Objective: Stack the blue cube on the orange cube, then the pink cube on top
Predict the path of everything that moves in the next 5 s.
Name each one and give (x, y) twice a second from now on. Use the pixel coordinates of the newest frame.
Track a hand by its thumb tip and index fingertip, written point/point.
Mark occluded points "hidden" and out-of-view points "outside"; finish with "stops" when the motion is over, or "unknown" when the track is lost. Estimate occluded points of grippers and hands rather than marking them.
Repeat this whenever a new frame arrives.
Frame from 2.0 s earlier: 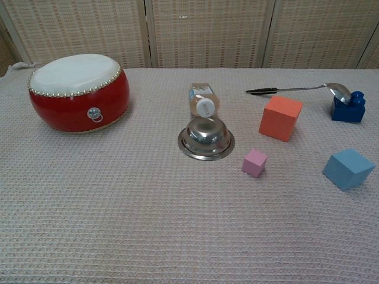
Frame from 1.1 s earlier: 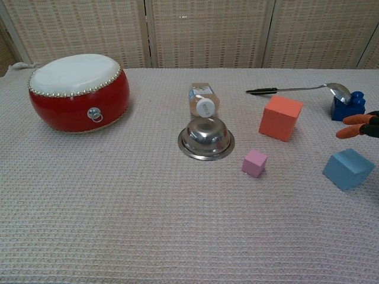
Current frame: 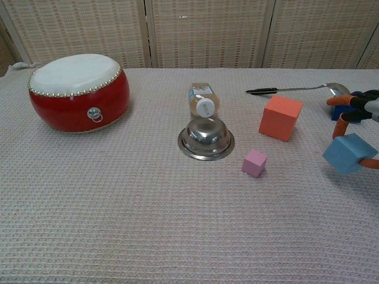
light blue cube: (350, 154) (351, 95) (313, 56) (301, 84) (295, 91) (289, 88) (282, 81) (274, 79) (283, 81) (298, 84) (295, 88)
robot hand: (361, 162)/(336, 138) (358, 102)/(345, 76) (314, 62)/(313, 38) (299, 88)/(299, 67) (293, 95)/(294, 75) (287, 92)/(287, 72) (282, 86)/(279, 65) (278, 85)/(267, 63) (291, 87)/(273, 68) (307, 89)/(286, 73) (305, 93)/(282, 79)

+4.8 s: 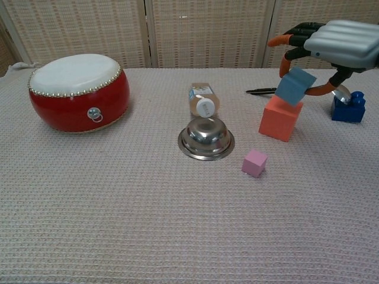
light blue cube: (296, 86) (294, 90) (291, 93) (289, 95) (288, 95) (288, 95) hidden (288, 95) stops
pink cube: (255, 163) (255, 163) (255, 163) (255, 163) (255, 163) (255, 163) (255, 163) (255, 163) (260, 164) (261, 119) (292, 58)
robot hand: (306, 92)/(283, 77) (303, 96)/(281, 82) (301, 98)/(278, 87) (300, 99)/(270, 83) (300, 95)/(257, 62) (294, 99)/(245, 52) (296, 139)/(242, 102) (280, 165)/(236, 141) (272, 169)/(251, 156) (271, 123)/(255, 111) (302, 63)/(286, 51)

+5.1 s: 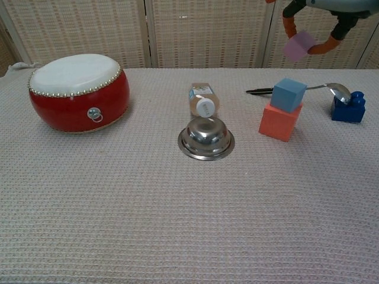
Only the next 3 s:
pink cube: (300, 46) (310, 64) (304, 70) (299, 72) (298, 74) (297, 76) (295, 77)
robot hand: (309, 51)/(293, 38) (320, 67)/(305, 56) (313, 73)/(299, 61) (307, 75)/(294, 64) (307, 77)/(293, 66) (306, 78)/(291, 69) (304, 77)/(280, 63)

